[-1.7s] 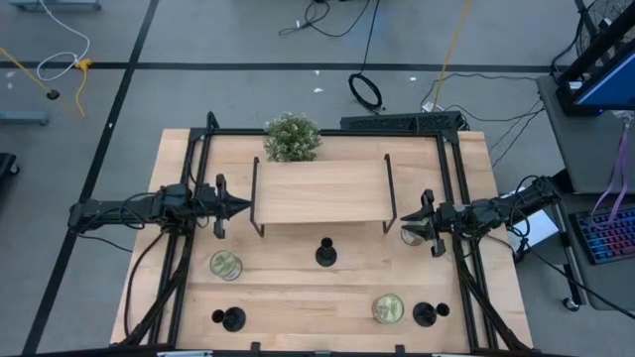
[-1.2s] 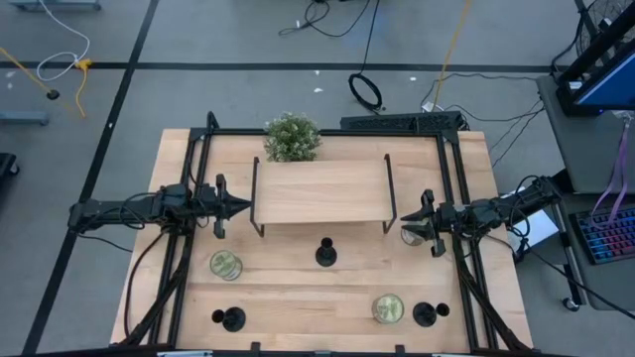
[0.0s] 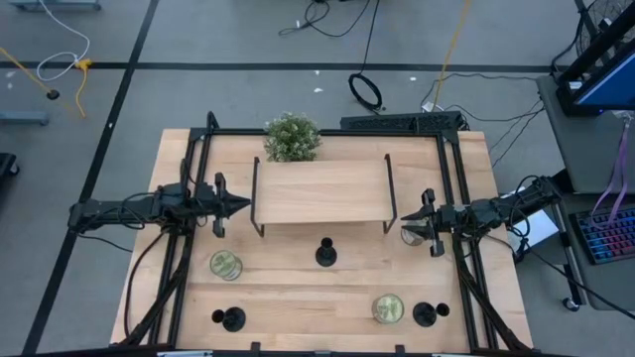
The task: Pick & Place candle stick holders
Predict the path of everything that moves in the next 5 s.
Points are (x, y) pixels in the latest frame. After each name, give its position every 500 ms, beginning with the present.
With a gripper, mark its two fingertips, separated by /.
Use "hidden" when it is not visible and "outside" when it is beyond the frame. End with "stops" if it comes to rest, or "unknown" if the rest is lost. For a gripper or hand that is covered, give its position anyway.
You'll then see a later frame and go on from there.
black candlestick holder: (230, 318) (230, 318) (230, 318) (230, 318) (230, 318) (230, 318) (230, 318) (237, 315) (267, 300) (297, 214) (284, 168)
robot's left gripper: (251, 201)/(251, 203) (248, 203)/(247, 205) (234, 227)/(230, 236) (231, 274)/(220, 282) (228, 295)/(218, 303) (227, 305)/(216, 311) (236, 317)/(225, 324) (234, 320)/(233, 321) (271, 307)/(270, 308) (311, 206)/(311, 207) (286, 154)/(287, 155)

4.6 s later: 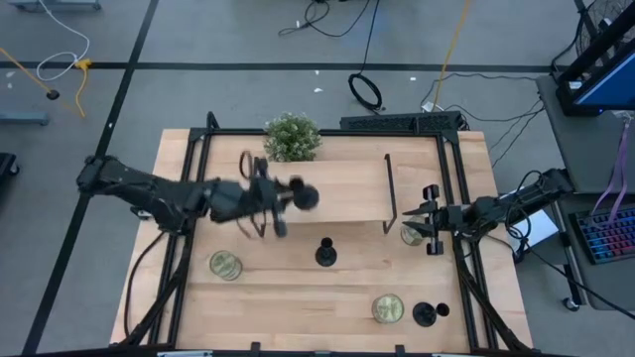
black candlestick holder: (303, 193) (280, 162) (275, 161) (272, 167) (273, 167) (271, 166) (265, 165) (259, 163) stops
wooden shelf with black legs: (323, 193) (323, 193) (323, 193) (323, 193) (323, 193) (321, 193) (315, 191) (308, 190) stops
robot's left gripper: (307, 185)/(307, 186) (283, 152)/(284, 153) (277, 151)/(279, 152) (274, 159)/(276, 160) (271, 162)/(276, 168) (267, 164)/(273, 174) (258, 171)/(263, 180) (263, 182)/(267, 192) (291, 212)/(293, 223) (314, 240)/(315, 251) (321, 253)/(320, 265)
robot's right gripper: (402, 223)/(401, 216) (399, 225)/(398, 219) (397, 227)/(397, 220) (396, 228)/(395, 221) (396, 227)/(396, 220) (392, 232)/(390, 220) (366, 243)/(366, 231) (355, 238)/(356, 226) (361, 232)/(362, 220) (366, 243)/(366, 230) (368, 243)/(368, 230)

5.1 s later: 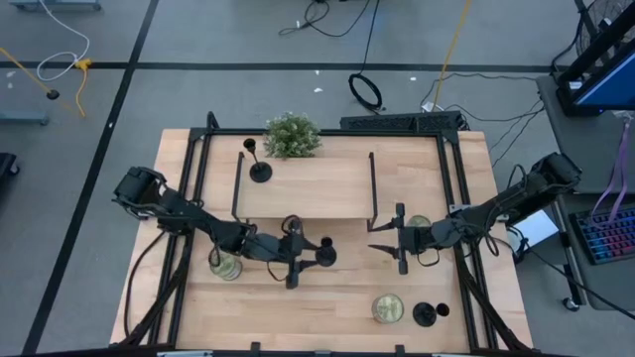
black candlestick holder: (325, 253) (325, 253) (327, 254) (332, 252) (320, 208) (312, 170) (307, 163) stops
robot's left gripper: (322, 251)/(322, 263) (325, 251)/(327, 261) (328, 244)/(330, 252) (338, 254)/(338, 255) (322, 197)/(322, 198) (311, 160)/(312, 161) (309, 155)/(310, 156) (304, 157)/(309, 163) (301, 159)/(307, 165) (302, 167)/(307, 174) (304, 175)/(309, 183)
robot's right gripper: (368, 243)/(368, 230) (368, 243)/(368, 230) (368, 243)/(368, 230) (368, 243)/(368, 230) (368, 243)/(368, 231) (369, 244)/(368, 231) (369, 244)/(368, 231) (369, 246)/(369, 233) (392, 262)/(387, 249) (426, 294)/(414, 285) (446, 311)/(433, 303)

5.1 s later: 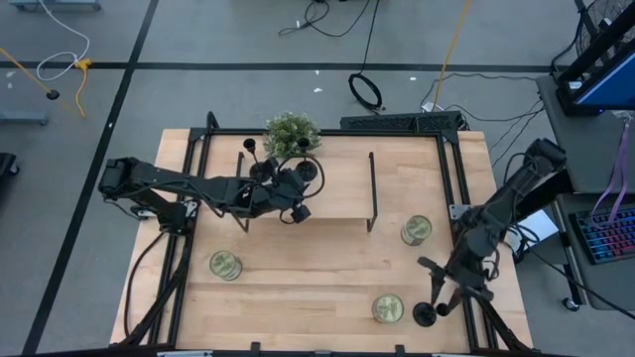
black candlestick holder: (430, 313) (430, 313) (430, 313) (428, 312) (408, 291) (382, 233) (366, 181) (357, 164) (353, 159) stops
green candle in glass jar: (388, 308) (388, 308) (388, 308) (388, 308) (382, 308) (372, 308) stops
robot's right gripper: (449, 315)/(435, 307) (449, 326)/(435, 319) (441, 325)/(428, 319) (431, 317)/(429, 316) (414, 304)/(413, 303) (382, 224)/(382, 222) (363, 159)/(363, 158) (354, 149)/(354, 148) (353, 153)/(353, 152) (353, 155)/(354, 153) (355, 158)/(359, 151)

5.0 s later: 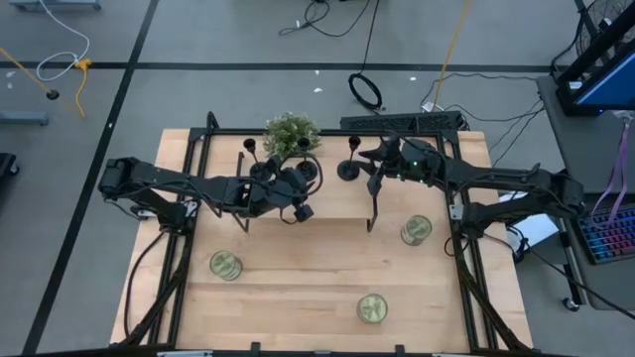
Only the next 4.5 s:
green candle in glass jar: (226, 265) (226, 265) (226, 265) hidden hidden hidden hidden (266, 207) (262, 195) (262, 198)
robot's left gripper: (309, 174)/(314, 182) (309, 214)/(311, 223) (263, 265)/(266, 273) (225, 272)/(232, 277) (221, 266)/(228, 272) (230, 268)/(230, 269) (269, 262)/(269, 262) (262, 216)/(262, 216) (257, 202)/(257, 202) (257, 199)/(257, 200)
robot's right gripper: (355, 158)/(359, 151) (368, 176)/(372, 169) (368, 189)/(370, 181) stops

